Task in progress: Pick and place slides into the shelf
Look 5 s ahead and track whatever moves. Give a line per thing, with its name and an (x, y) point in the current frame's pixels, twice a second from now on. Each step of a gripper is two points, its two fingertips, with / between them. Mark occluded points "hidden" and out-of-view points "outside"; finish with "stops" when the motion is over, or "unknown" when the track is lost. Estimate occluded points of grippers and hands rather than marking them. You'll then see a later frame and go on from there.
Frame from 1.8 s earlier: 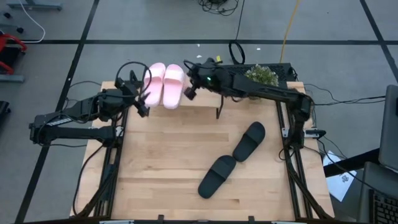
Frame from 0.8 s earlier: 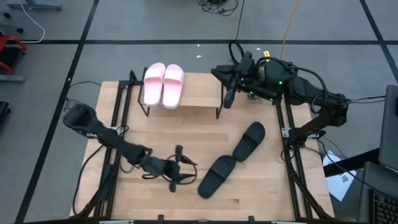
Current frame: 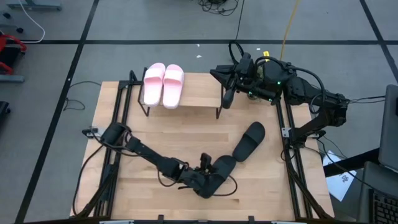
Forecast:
black slide sandal: (217, 177) (217, 174) (211, 154) (202, 122) (193, 91) (197, 88) (194, 86) stops
robot's left gripper: (217, 169)/(215, 177) (218, 159)/(217, 166) (210, 161)/(210, 161) (184, 116)/(184, 116) (186, 82)/(186, 82) (193, 79)/(193, 79) (189, 77)/(189, 77) stops

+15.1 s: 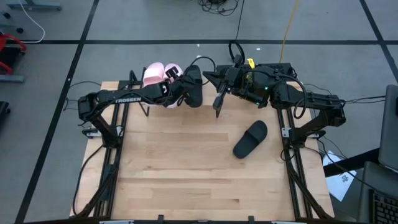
robot's left gripper: (188, 79)/(188, 79) (188, 79)/(188, 79) (187, 81)/(187, 82) (173, 93)/(174, 94) (172, 100)/(172, 101) stops
robot's right gripper: (204, 72)/(204, 72) (203, 73)/(203, 73) (205, 79)/(205, 79) (231, 116)/(231, 116) (248, 141)/(248, 140) (256, 141)/(259, 137) (253, 143)/(256, 139) (252, 140)/(256, 137) (253, 140)/(256, 136) (253, 138)/(257, 135) (254, 136)/(257, 133)

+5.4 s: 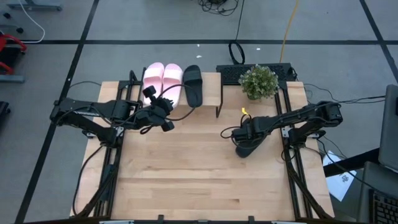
black slide sandal: (251, 138) (252, 138) (240, 148) (223, 122) (212, 91) (208, 81) (209, 79) (210, 82) stops
robot's left gripper: (172, 100)/(173, 102) (172, 100)/(172, 102) (164, 99)/(165, 100) (157, 98)/(158, 100) (147, 89)/(148, 90) (135, 83)/(136, 84) (137, 86)/(138, 87) stops
robot's right gripper: (257, 135)/(261, 132) (259, 134)/(259, 133) (246, 142)/(246, 142) (230, 115)/(230, 115) (219, 79)/(219, 79) (213, 73)/(213, 73) (216, 71)/(216, 71) (215, 73)/(215, 73) stops

